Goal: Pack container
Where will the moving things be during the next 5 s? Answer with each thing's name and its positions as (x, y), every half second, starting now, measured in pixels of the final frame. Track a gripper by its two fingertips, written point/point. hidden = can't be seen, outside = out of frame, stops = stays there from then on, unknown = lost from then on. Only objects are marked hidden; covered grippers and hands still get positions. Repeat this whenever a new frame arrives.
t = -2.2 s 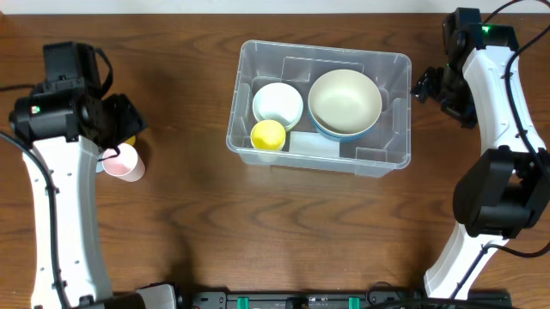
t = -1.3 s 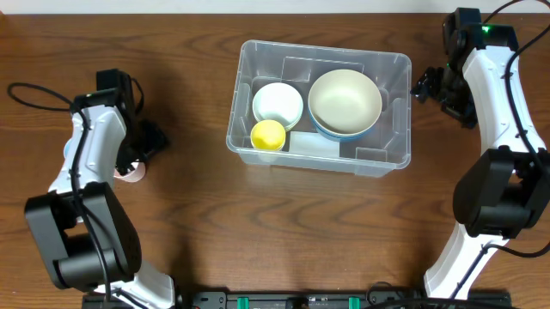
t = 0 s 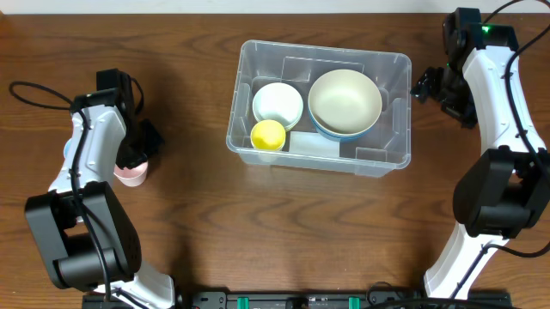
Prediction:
pink cup: (131, 169) (128, 173) (139, 169) (188, 107) (261, 89) hidden hidden hidden (306, 135) stops
robot's left gripper: (145, 160)/(150, 157) (139, 168)/(143, 165) (153, 163)/(154, 162) (200, 112)/(201, 112) (265, 108)/(266, 109) (305, 120)/(306, 120) (308, 133)/(309, 133) (304, 139)/(305, 139) (299, 136)/(311, 142) (254, 95)/(283, 104) (86, 133)/(128, 102)

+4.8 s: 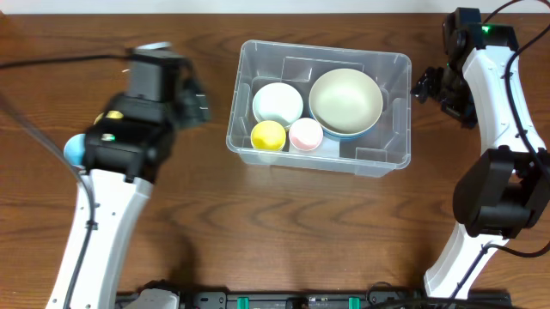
light blue cup: (86, 153) (86, 153) (86, 153) (86, 153) (76, 155) (42, 153) (119, 115) (222, 84) (300, 116) (302, 127) (306, 132)
robot's left gripper: (141, 106)/(187, 93) (44, 167)/(74, 126) (52, 197)/(72, 158) (66, 194)/(86, 158) (80, 182)/(83, 178) (39, 179)/(39, 178) (56, 108)/(57, 107) (227, 85)/(228, 85) (278, 115)/(279, 115) (282, 124)/(283, 125) (274, 123)/(290, 126)

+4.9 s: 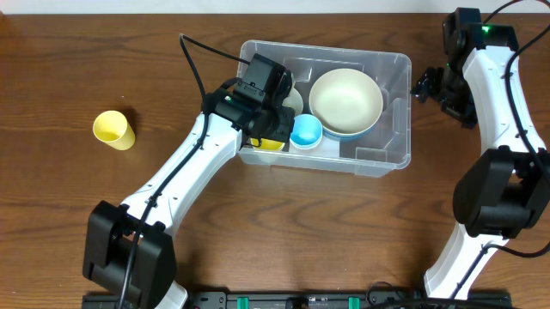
yellow cup: (114, 130) (114, 130) (114, 130) (114, 130) (115, 131) (119, 132) (129, 124) (226, 96) (290, 113) (304, 126) (305, 129)
robot's left gripper: (274, 123)/(290, 126) (229, 94)/(259, 98) (49, 138)/(93, 102) (68, 161)/(98, 127) (89, 162)/(118, 132) (106, 152)/(112, 146) (115, 132)/(116, 131) (204, 80)/(205, 80) (282, 110)/(282, 110) (286, 121)/(287, 122) (280, 120)/(291, 124)

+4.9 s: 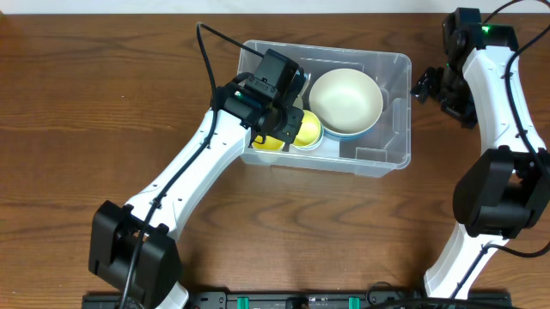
robot's left gripper: (286, 122)/(288, 123) (263, 109)/(302, 123) (236, 94)/(279, 102) (157, 142)/(213, 143) (148, 170)/(203, 167) (149, 172)/(202, 165) (149, 159)/(192, 149) (146, 173)/(189, 168) (147, 171)/(189, 167) (149, 176)/(192, 172) (149, 176)/(192, 172)

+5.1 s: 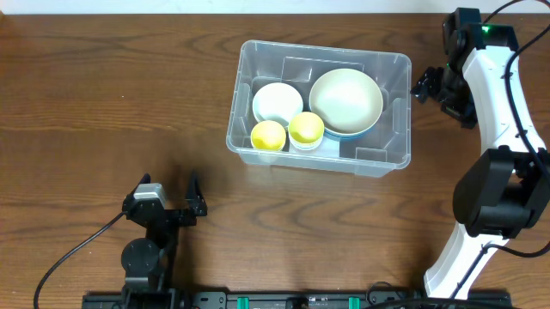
robot's right gripper: (424, 102)/(462, 124) (424, 102)/(462, 124) (420, 101)/(458, 123) (369, 95)/(412, 111) (359, 90)/(403, 105) (372, 106)/(414, 117) (381, 158)/(424, 161) (388, 169)/(431, 170) (391, 177)/(435, 177) (396, 174)/(443, 172) (400, 173)/(447, 172)

